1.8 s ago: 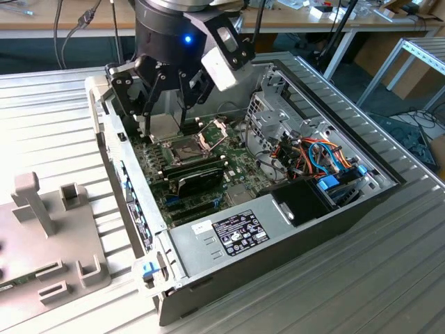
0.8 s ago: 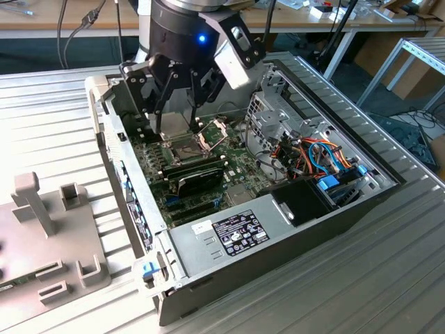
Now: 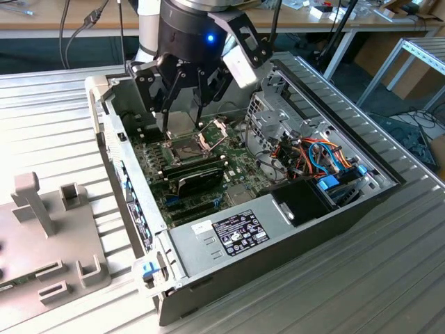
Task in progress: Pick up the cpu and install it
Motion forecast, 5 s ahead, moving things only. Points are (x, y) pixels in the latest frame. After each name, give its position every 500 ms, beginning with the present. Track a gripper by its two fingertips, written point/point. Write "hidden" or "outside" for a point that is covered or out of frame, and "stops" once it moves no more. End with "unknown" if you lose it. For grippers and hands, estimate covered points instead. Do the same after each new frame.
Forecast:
square silver CPU chip: (179, 124) (185, 123) (191, 122) (197, 121) (202, 120) (209, 118) (215, 117) (222, 116) (229, 113) (228, 108) (226, 104)
gripper: (193, 122)/(166, 128) (200, 121)/(173, 127) (204, 120)/(178, 125) (209, 118)/(184, 124) (214, 117)/(189, 123) (220, 116)/(195, 122) (225, 115)/(200, 121) (231, 114)/(208, 119) (239, 110)/(216, 115) (239, 104)/(217, 108) (234, 100)/(212, 105)

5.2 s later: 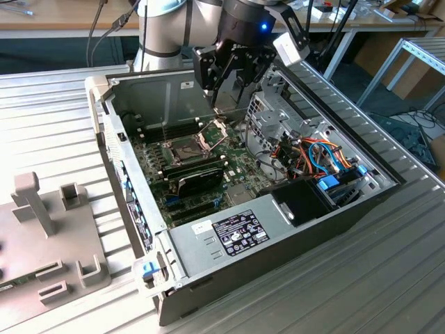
square silver CPU chip: (224, 103) (221, 100) (216, 97) (210, 93) (204, 94) (204, 95) (201, 98) (199, 101) stops
gripper: (233, 99)/(211, 104) (230, 97)/(209, 101) (226, 95)/(205, 99) (218, 89)/(197, 93) (213, 92)/(193, 96) (213, 92)/(193, 96) (210, 95)/(190, 99) (207, 98)/(187, 102) stops

